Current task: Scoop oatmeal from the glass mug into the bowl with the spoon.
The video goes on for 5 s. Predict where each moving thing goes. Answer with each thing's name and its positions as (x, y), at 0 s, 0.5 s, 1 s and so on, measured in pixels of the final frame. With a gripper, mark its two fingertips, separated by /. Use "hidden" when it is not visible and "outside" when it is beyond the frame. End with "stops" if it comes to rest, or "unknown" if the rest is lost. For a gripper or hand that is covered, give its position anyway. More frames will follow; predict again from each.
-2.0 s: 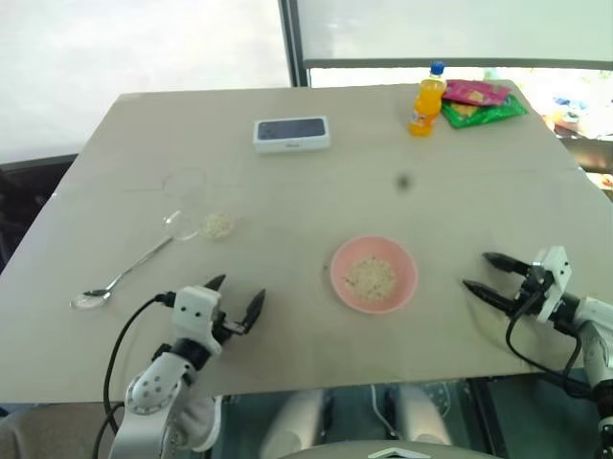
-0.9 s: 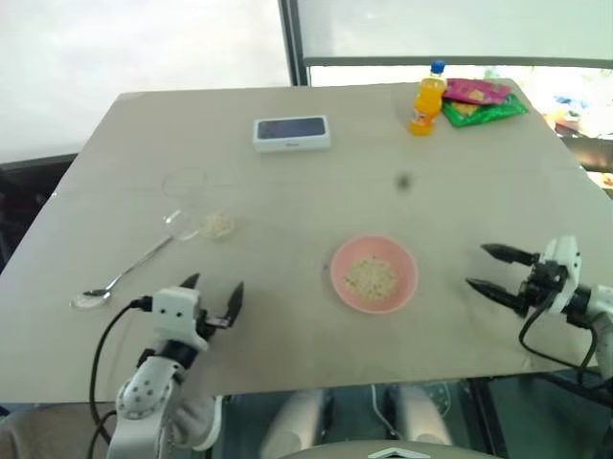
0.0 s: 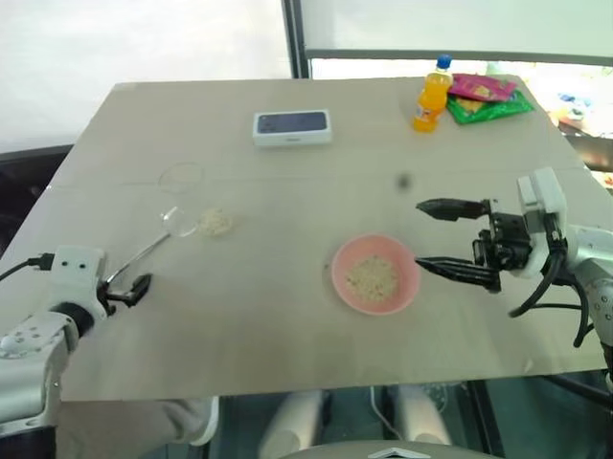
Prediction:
metal spoon: (119, 276) (112, 277) (100, 279) (32, 139) (282, 77) (346, 128) (348, 142) (370, 144) (398, 145) stops
glass mug: (194, 202) (190, 205) (183, 209) (193, 200) (189, 206) (181, 206) stops
left gripper: (102, 258)/(151, 274) (98, 271)/(130, 274) (97, 286)/(102, 287) (30, 140)/(37, 141) (271, 84)/(281, 89) (336, 135)/(341, 140) (340, 148)/(345, 154) (254, 184)/(272, 187) (138, 231)/(173, 231) (121, 232)/(154, 230) (132, 220)/(155, 218)
right gripper: (416, 206)/(415, 260) (424, 203)/(417, 253) (429, 199)/(420, 249) (428, 177)/(418, 223) (412, 100)/(390, 116) (377, 96)/(358, 99) (363, 95)/(356, 99) (386, 98)/(381, 102) (420, 103)/(415, 106) stops

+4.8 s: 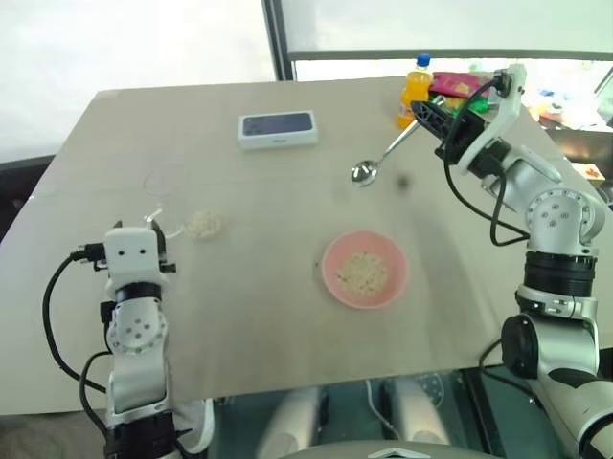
metal spoon: (396, 144) (398, 146) (384, 121) (354, 84) (347, 119) (347, 156) (361, 162) (379, 151) (387, 147) (392, 138) (390, 155)
glass mug: (181, 206) (181, 206) (213, 196) (261, 178) (298, 170) (318, 180) (329, 185) stops
left gripper: (120, 221)/(153, 219) (149, 218)/(157, 216) (185, 195)/(193, 194) (237, 159)/(243, 160) (284, 141)/(290, 146) (307, 145)/(311, 152) (317, 147)/(320, 154) (317, 148)/(320, 155) (314, 150)/(318, 156) (309, 153)/(313, 159) (306, 155)/(310, 161)
right gripper: (416, 100)/(411, 104) (420, 104)/(415, 108) (404, 73)/(398, 76) (372, 25)/(366, 29) (349, 74)/(343, 78) (350, 118)/(345, 122) (373, 126)/(367, 130) (402, 115)/(397, 120) (416, 112)/(411, 117) (423, 103)/(417, 108) (420, 116)/(415, 121)

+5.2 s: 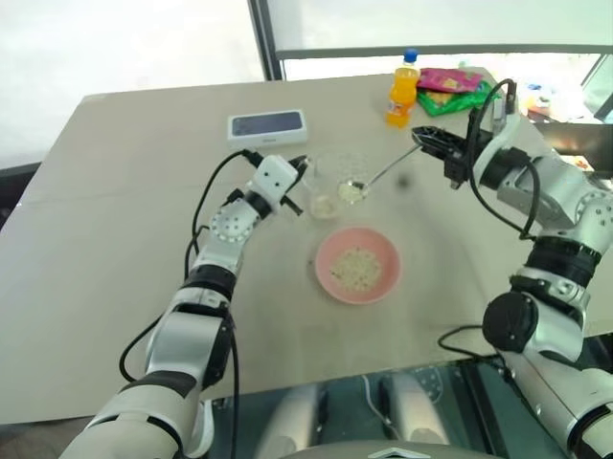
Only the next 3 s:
metal spoon: (387, 168) (386, 205) (387, 214) (373, 209) (358, 198) (342, 188) (336, 184)
right gripper: (417, 127)/(412, 132) (404, 162)/(399, 166) (389, 174)/(385, 179) (374, 165)/(368, 172) (376, 132)/(364, 139) (379, 98)/(360, 105) (386, 80)/(362, 89)

